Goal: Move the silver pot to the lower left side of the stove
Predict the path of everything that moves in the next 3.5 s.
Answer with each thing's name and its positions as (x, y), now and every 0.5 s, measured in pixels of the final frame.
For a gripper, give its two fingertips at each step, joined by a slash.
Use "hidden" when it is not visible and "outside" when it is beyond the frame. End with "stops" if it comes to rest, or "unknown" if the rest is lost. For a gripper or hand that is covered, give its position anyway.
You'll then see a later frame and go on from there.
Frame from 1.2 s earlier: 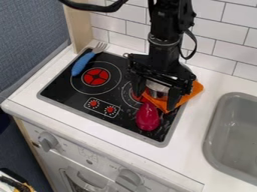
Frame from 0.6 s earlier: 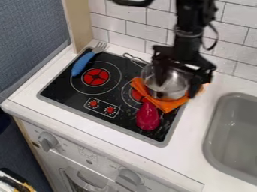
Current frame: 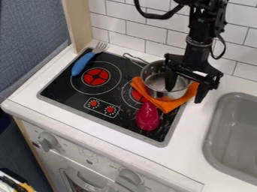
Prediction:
silver pot: (165, 79) (165, 80) (159, 80) (115, 59) (79, 71) (58, 89) (71, 92) (72, 93)
black robot gripper: (169, 91)/(197, 103) (177, 93)/(189, 101) (177, 90)/(183, 94) (135, 67)/(139, 71) (97, 78)/(102, 81) (76, 96)/(81, 99) (88, 101)/(93, 105) (81, 97)/(99, 106)

